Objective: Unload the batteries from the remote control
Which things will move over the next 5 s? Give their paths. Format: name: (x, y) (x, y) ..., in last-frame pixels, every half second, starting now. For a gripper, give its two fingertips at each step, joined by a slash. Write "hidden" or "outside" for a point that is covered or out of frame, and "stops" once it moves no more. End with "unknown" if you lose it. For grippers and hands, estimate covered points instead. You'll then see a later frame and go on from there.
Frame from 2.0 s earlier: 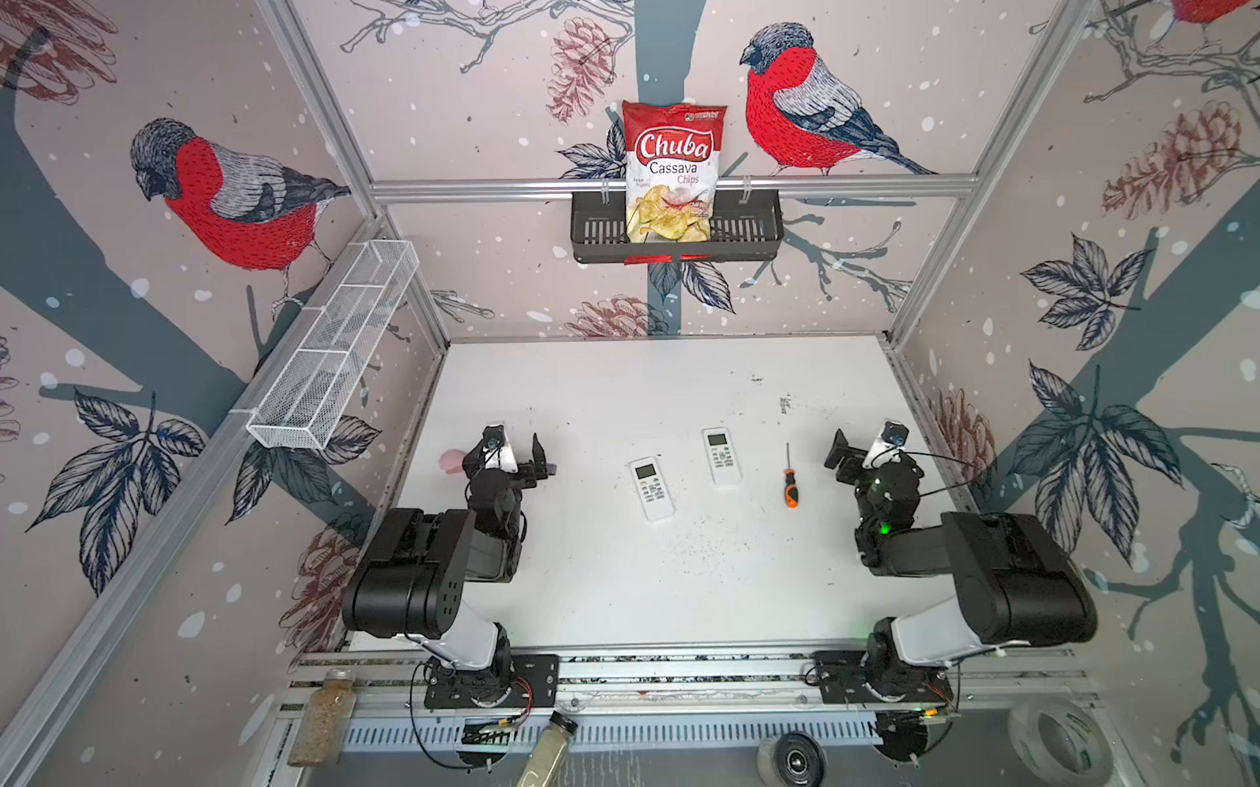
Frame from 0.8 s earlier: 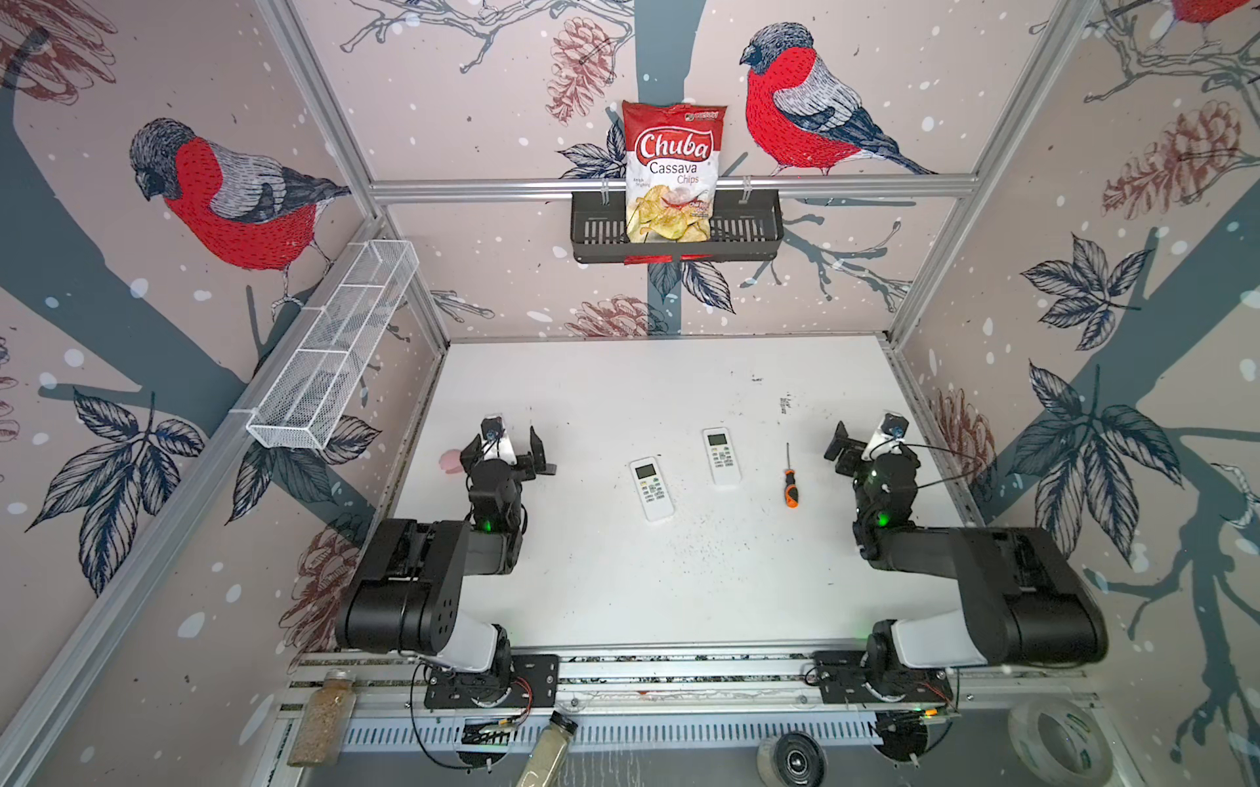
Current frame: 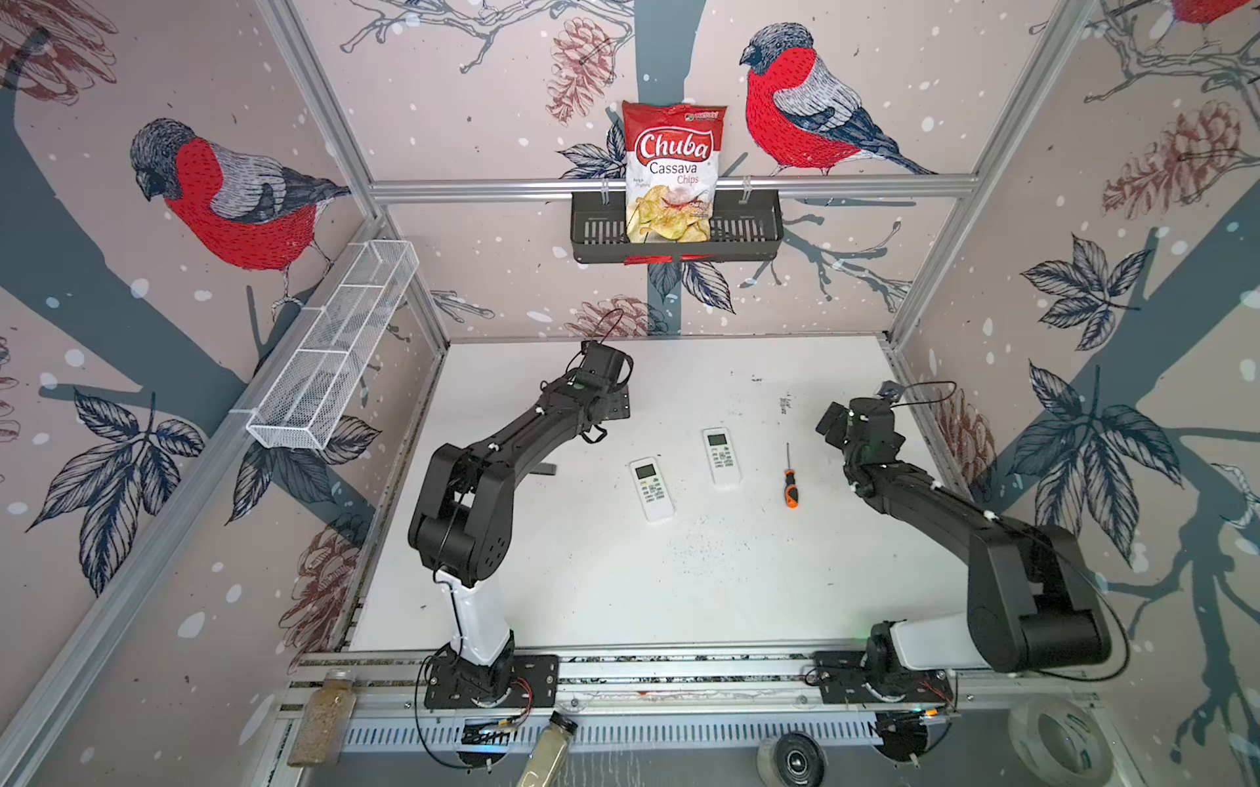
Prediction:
white remote control: (652, 488) (652, 488) (652, 488) (653, 488) (655, 488) (655, 488) (655, 488) (654, 488) (655, 480) (659, 461) (663, 416)
robot's left gripper: (578, 404)/(617, 400) (621, 445)/(652, 443) (629, 470)/(659, 464) (636, 471)/(663, 464) (640, 464)/(665, 459) (638, 465)/(666, 463) (637, 465)/(663, 463) (636, 462)/(664, 460) (639, 462)/(663, 460) (649, 437)/(674, 434) (657, 388)/(676, 382)
robot's right gripper: (834, 409)/(879, 431) (824, 401)/(861, 418) (818, 400)/(855, 417) (817, 401)/(857, 418) (817, 401)/(857, 418) (816, 401)/(856, 419) (814, 401)/(854, 419) (813, 401)/(854, 419) (811, 401)/(853, 419) (806, 401)/(845, 417) (773, 388)/(795, 391)

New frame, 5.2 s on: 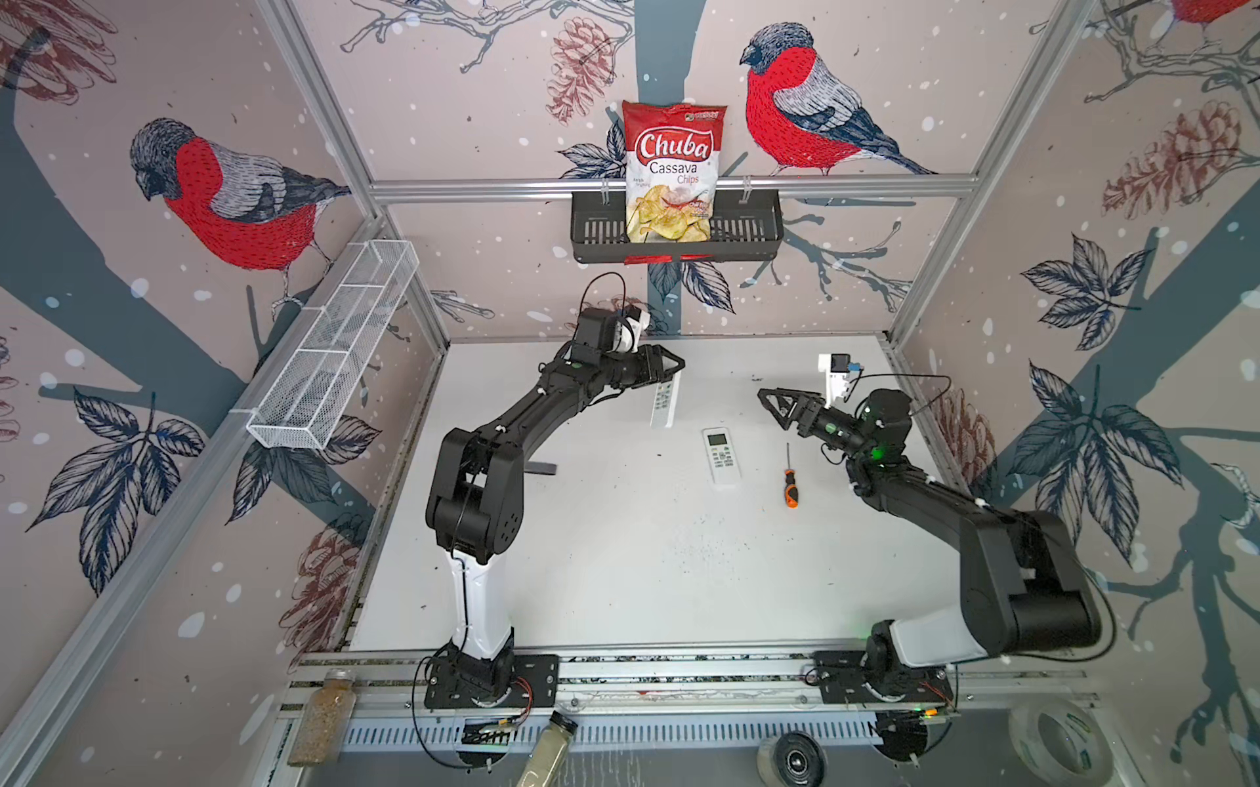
white remote control: (665, 397) (681, 380) (681, 376) (681, 374) (680, 376) (679, 377) (680, 380) (681, 380) (681, 377) (679, 366) (696, 363)
robot's left gripper: (668, 369)/(685, 364) (685, 349)/(696, 344) (688, 339)/(696, 334) (688, 344)/(695, 339) (687, 344)/(695, 340) (688, 345)/(695, 341) (687, 346)/(695, 343) (688, 345)/(695, 343) (679, 345)/(693, 339) (618, 338)/(639, 329) (601, 411)/(631, 405)
robot's right gripper: (760, 393)/(774, 392) (738, 375)/(743, 368) (713, 363)/(712, 359) (694, 357)/(691, 353) (685, 362)/(682, 358) (682, 361)/(678, 358) (682, 363)/(679, 361) (683, 362)/(679, 361) (686, 362)/(683, 361) (680, 351)/(683, 350) (693, 338)/(708, 345)

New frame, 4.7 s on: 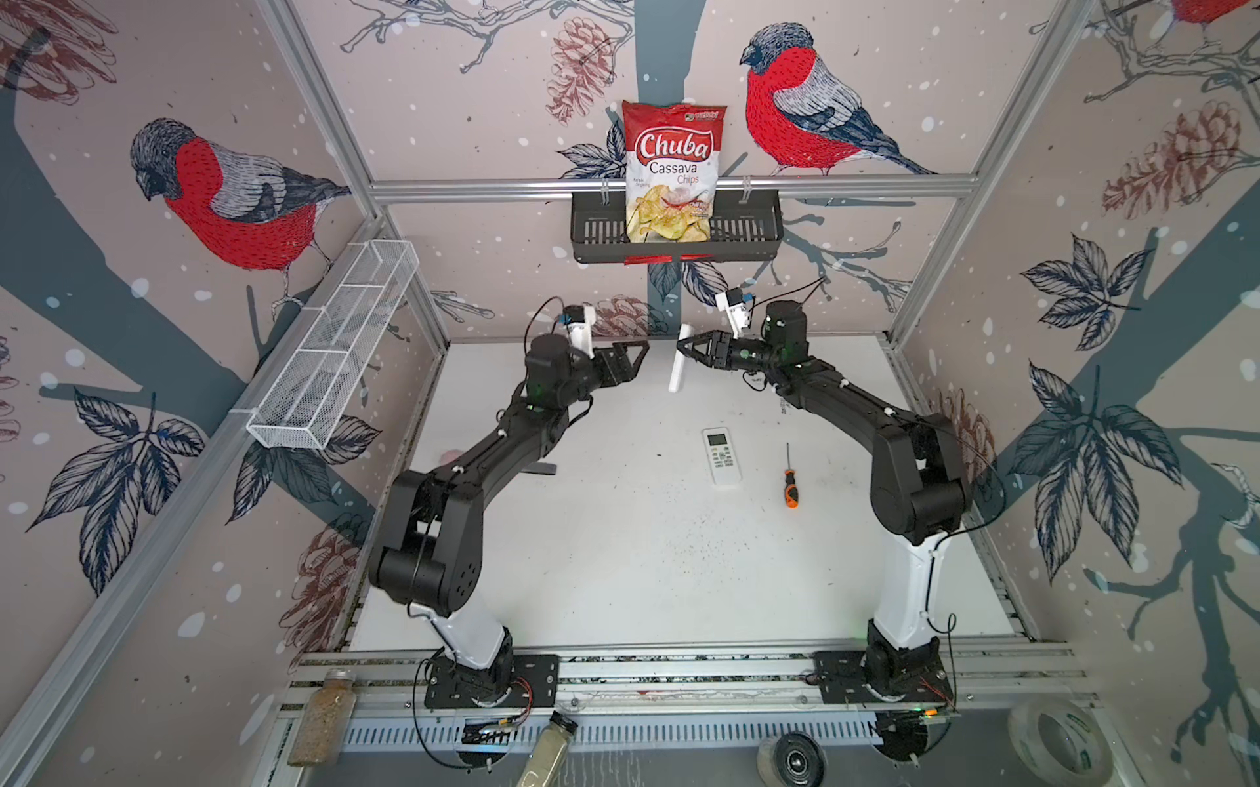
white remote control: (679, 358) (707, 366) (703, 384) stops
robot's left gripper: (617, 353)/(644, 347) (611, 426)/(642, 424) (648, 412)/(676, 414) (676, 404)/(697, 405) (676, 396)/(693, 396) (685, 397)/(695, 397) (686, 403)/(695, 403) (685, 408)/(695, 409) (691, 412)/(699, 413) (677, 410)/(694, 411) (682, 404)/(694, 405)
robot's right gripper: (678, 344)/(687, 346) (702, 345)/(720, 355) (697, 364)/(716, 375) stops

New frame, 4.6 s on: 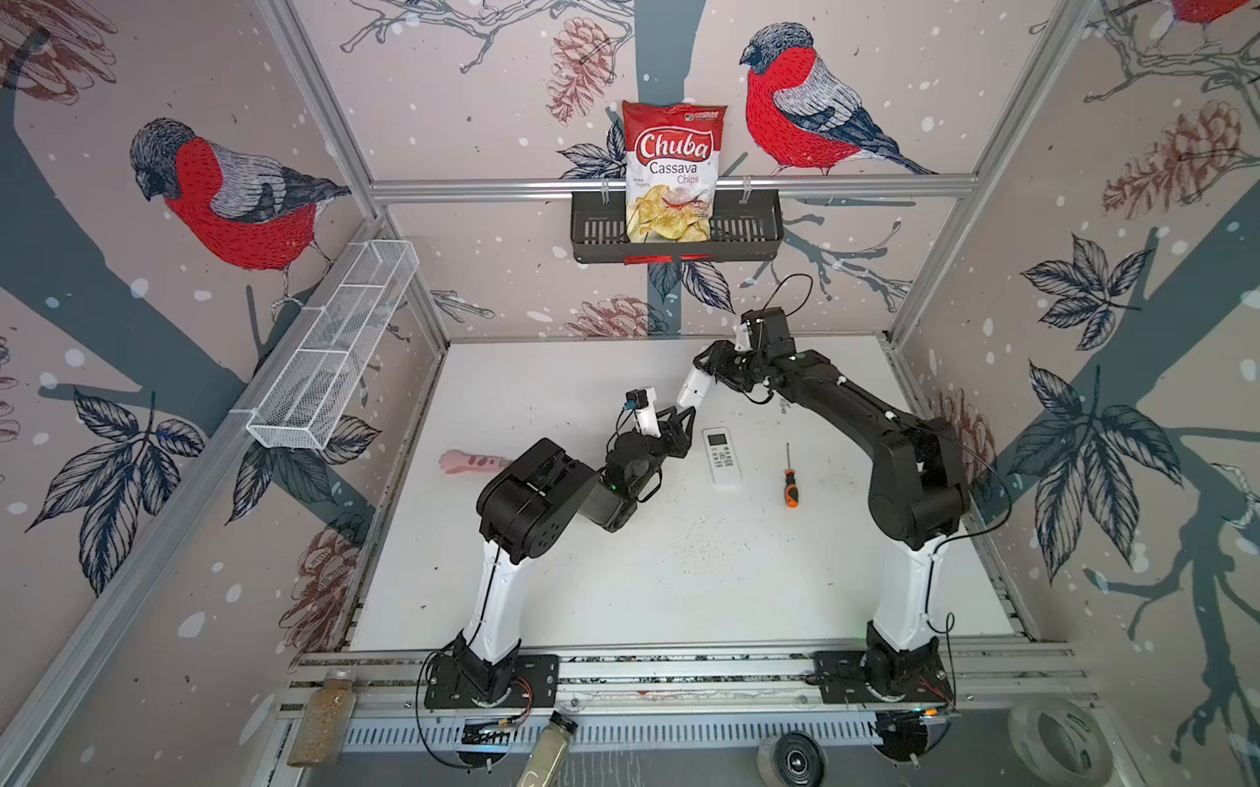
robot's left gripper: (677, 408)/(694, 409) (683, 404)/(694, 405) (688, 407)/(697, 408) (688, 411)/(702, 413) (690, 405)/(704, 406) (689, 409)/(697, 410) (682, 419)/(695, 419) (686, 412)/(699, 413) (690, 409)/(702, 409) (695, 404)/(707, 405) (702, 401)/(709, 402)

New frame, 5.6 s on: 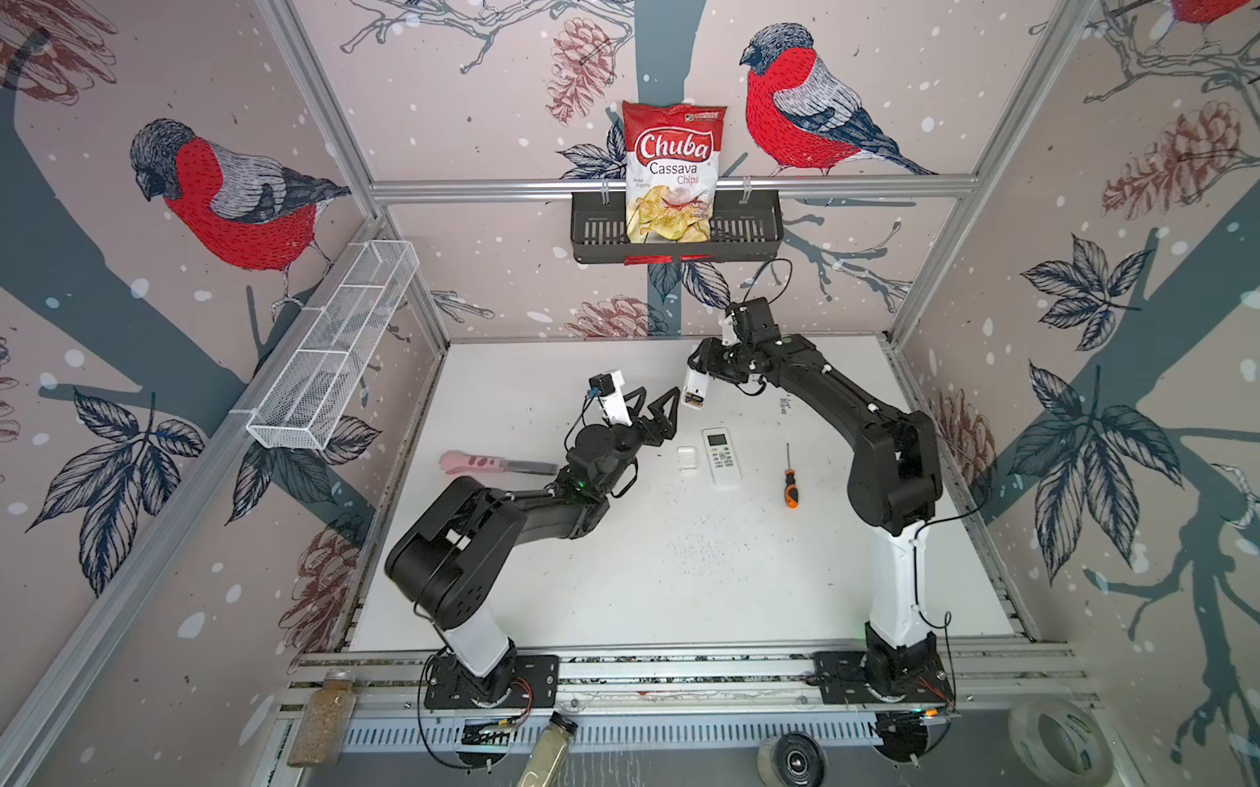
white remote control: (697, 380) (669, 405) (651, 438) (640, 458) stops
orange and black screwdriver: (790, 478) (790, 478) hidden hidden hidden (790, 478) (790, 478) (790, 478) (786, 473) (777, 464) (743, 450)
robot's left gripper: (646, 389)/(677, 390) (581, 423)/(624, 415) (550, 456)/(594, 443) (551, 457)/(595, 444) (564, 443)/(606, 430) (637, 413)/(680, 409) (689, 404)/(730, 405) (690, 400)/(733, 404) (682, 400)/(724, 404) (676, 402)/(719, 404) (643, 410)/(680, 406)
robot's right gripper: (688, 360)/(708, 367) (644, 400)/(666, 397) (625, 447)/(646, 438) (623, 455)/(645, 445) (626, 451)/(654, 440) (730, 438)/(757, 437) (787, 486)/(810, 491) (785, 488)/(803, 493) (782, 484)/(794, 487) (777, 479)/(787, 481) (755, 445)/(762, 446)

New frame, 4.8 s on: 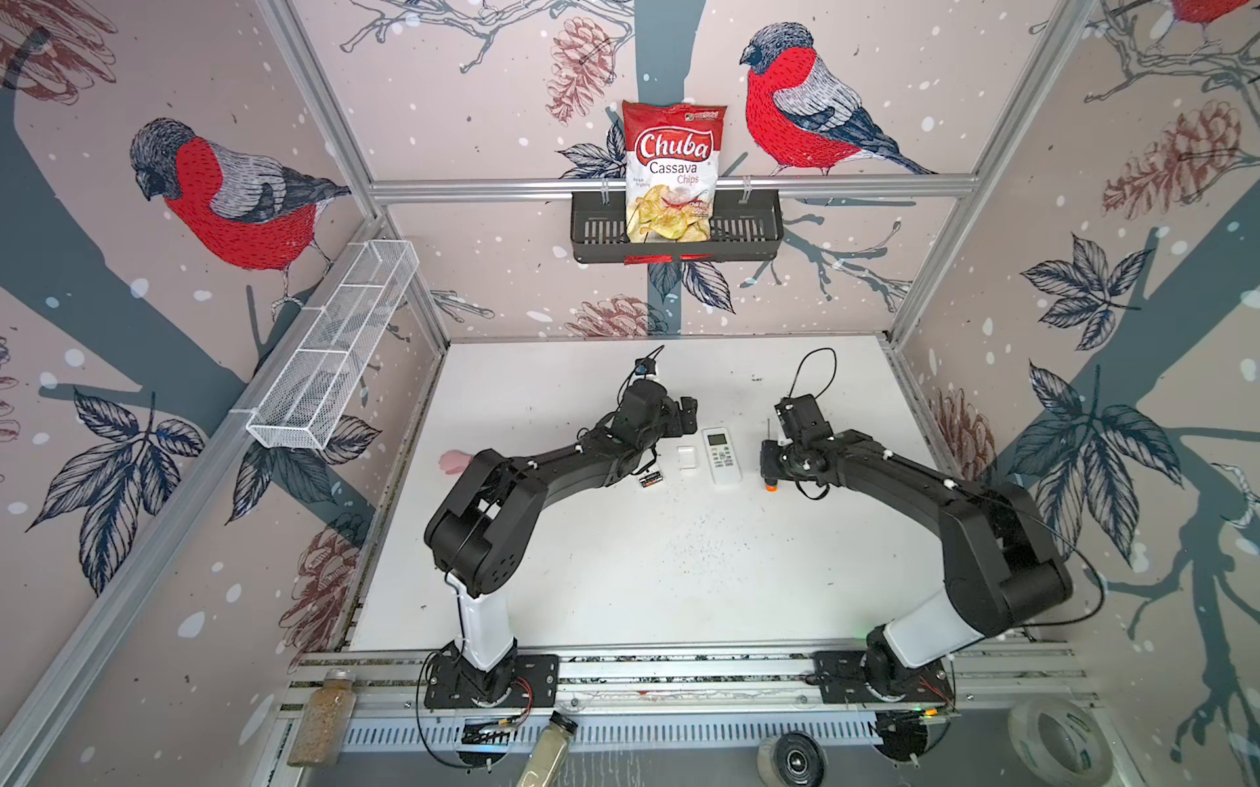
orange and black screwdriver: (770, 458) (704, 438) (664, 445) (655, 447) (651, 442) (649, 428) (647, 415) (646, 405) (644, 399) (639, 406) (634, 409)
robot's left gripper: (657, 406)/(697, 403) (632, 415)/(658, 411) (625, 427)/(644, 421) (635, 425)/(644, 421) (643, 414)/(644, 413) (636, 406)/(637, 406) (631, 377)/(631, 376) (630, 371)/(630, 370) (628, 369)/(629, 369) (619, 378)/(619, 378) (607, 382)/(608, 382)
robot's right gripper: (767, 463)/(771, 464) (703, 439)/(709, 437) (657, 447)/(663, 444) (646, 449)/(651, 445) (647, 449)/(652, 446) (667, 431)/(685, 423) (674, 431)/(687, 425) (648, 411)/(656, 406) (636, 400)/(640, 397) (636, 405)/(640, 402) (632, 407)/(635, 406)

